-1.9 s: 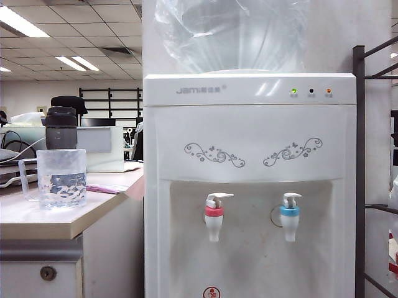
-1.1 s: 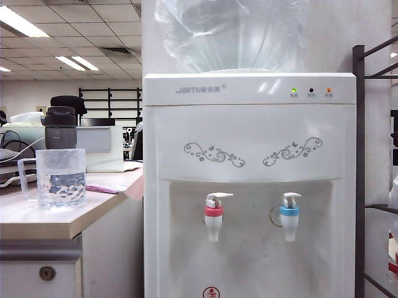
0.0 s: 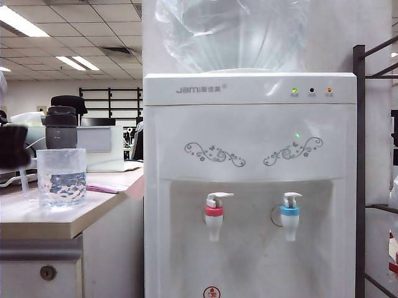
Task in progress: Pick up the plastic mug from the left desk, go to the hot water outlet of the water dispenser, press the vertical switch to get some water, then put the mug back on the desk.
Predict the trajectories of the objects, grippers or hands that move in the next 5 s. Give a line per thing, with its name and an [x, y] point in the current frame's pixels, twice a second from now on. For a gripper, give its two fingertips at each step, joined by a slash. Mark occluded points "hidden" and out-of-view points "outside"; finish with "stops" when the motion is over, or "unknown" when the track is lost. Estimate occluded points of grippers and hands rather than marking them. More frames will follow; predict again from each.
clear plastic mug: [60, 178] [63, 178] [58, 178] [56, 177] [56, 177] [56, 177] [48, 179] [37, 181] stops
robot's left gripper: outside/[30, 163] outside/[38, 171] [6, 174]/[38, 173] [26, 172]/[27, 172] [25, 172]/[26, 172] [25, 173]/[26, 173] [18, 175]/[19, 175] [4, 175]/[5, 175] stops
robot's right gripper: outside outside outside outside outside outside/[297, 11] [253, 19]/[253, 19] stops

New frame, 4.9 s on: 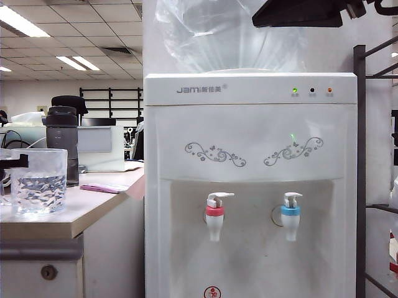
clear plastic mug: [37, 181] [47, 186] [55, 191] [64, 193] [95, 199] [162, 227] [200, 253] [218, 280] [214, 281] [217, 279] [223, 274]
robot's left gripper: [4, 175]/[5, 175] [15, 176]/[16, 176] [25, 180]/[26, 179] [37, 181]/[38, 181] [71, 178]/[72, 178] [124, 198]/[125, 198] [169, 225]/[170, 225] [188, 262]/[189, 262] [178, 267]/[179, 267] [179, 267]/[180, 267] [180, 272]/[181, 272]

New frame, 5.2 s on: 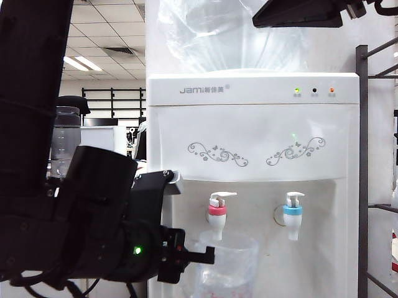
robot's right gripper: [253, 21]/[253, 21] [253, 21]/[253, 21] [258, 43]/[258, 43] [255, 82]/[255, 82] [227, 148]/[227, 148] [230, 173]/[230, 173] [232, 167]/[232, 167] [230, 191]/[230, 191] [229, 196]/[229, 196] [223, 202]/[223, 202] [226, 208]/[226, 208]

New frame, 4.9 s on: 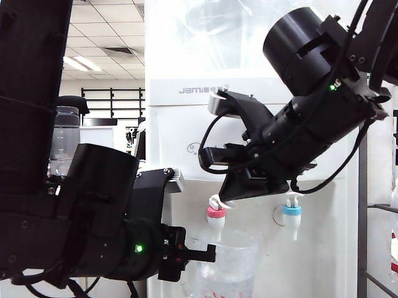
robot's right gripper: [224, 203]/[224, 203] [241, 235]/[241, 235] [235, 193]/[235, 193] [237, 172]/[237, 172] [232, 191]/[232, 191] [230, 194]/[230, 194] [229, 197]/[229, 197] [230, 199]/[230, 199] [231, 201]/[231, 201] [233, 204]/[233, 204] [234, 208]/[234, 208]

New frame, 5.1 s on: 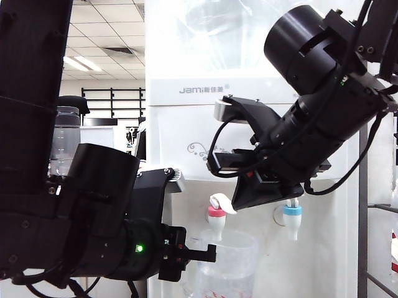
robot's right gripper: [235, 209]/[235, 209] [235, 209]/[235, 209] [235, 209]/[235, 209] [235, 209]/[235, 209] [235, 209]/[235, 209] [235, 209]/[235, 209] [235, 209]/[235, 209] [231, 185]/[231, 185] [245, 118]/[245, 118] outside outside

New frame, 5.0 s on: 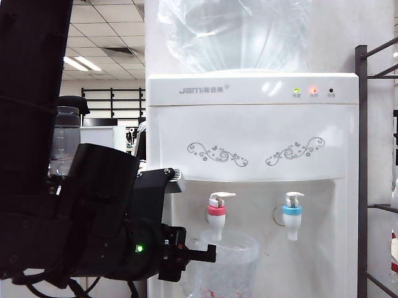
clear plastic mug: [226, 270] [226, 270] [226, 270] [226, 270] [226, 270] [226, 270] [226, 270] [226, 270] [220, 274] [221, 283] [225, 284]
robot's left gripper: [186, 252]/[187, 252] [186, 252]/[187, 252] [187, 252]/[188, 252] [187, 252]/[188, 252] [187, 252]/[188, 252] [187, 252]/[188, 252] [187, 253]/[188, 253] [188, 253]/[189, 253] [188, 260]/[189, 260] [189, 277]/[190, 277] [189, 272]/[190, 272]
robot's right gripper: outside outside [391, 12]/[391, 12] outside outside outside stops

